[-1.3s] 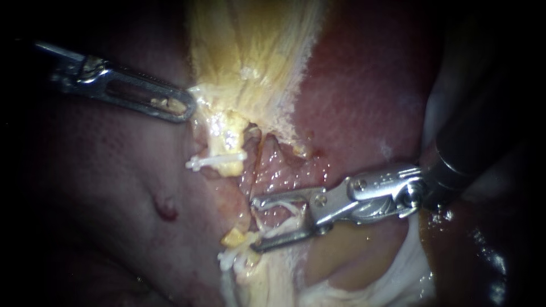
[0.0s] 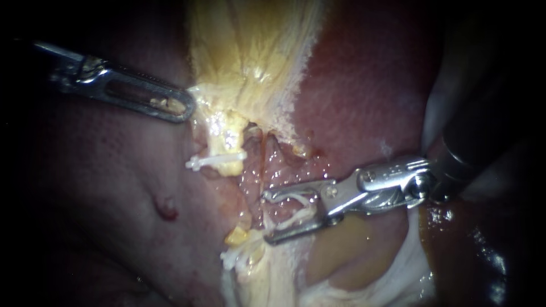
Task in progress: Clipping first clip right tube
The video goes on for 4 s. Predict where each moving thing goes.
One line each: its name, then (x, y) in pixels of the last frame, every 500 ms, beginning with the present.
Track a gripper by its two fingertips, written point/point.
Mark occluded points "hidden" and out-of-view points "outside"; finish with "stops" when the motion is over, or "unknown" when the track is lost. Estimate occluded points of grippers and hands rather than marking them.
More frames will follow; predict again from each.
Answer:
white surgical clip: (292, 211) (299, 204) (289, 214) (283, 221) (278, 228) (276, 231) (273, 234) (267, 230) (268, 227)
right gripper: (264, 195)/(266, 239) (275, 188)/(272, 234) (258, 198)/(262, 243) (250, 207)/(256, 251) (243, 215)/(251, 259) (240, 219)/(249, 264) (237, 224)/(245, 263) (234, 229)/(234, 241) (234, 225)/(235, 237)

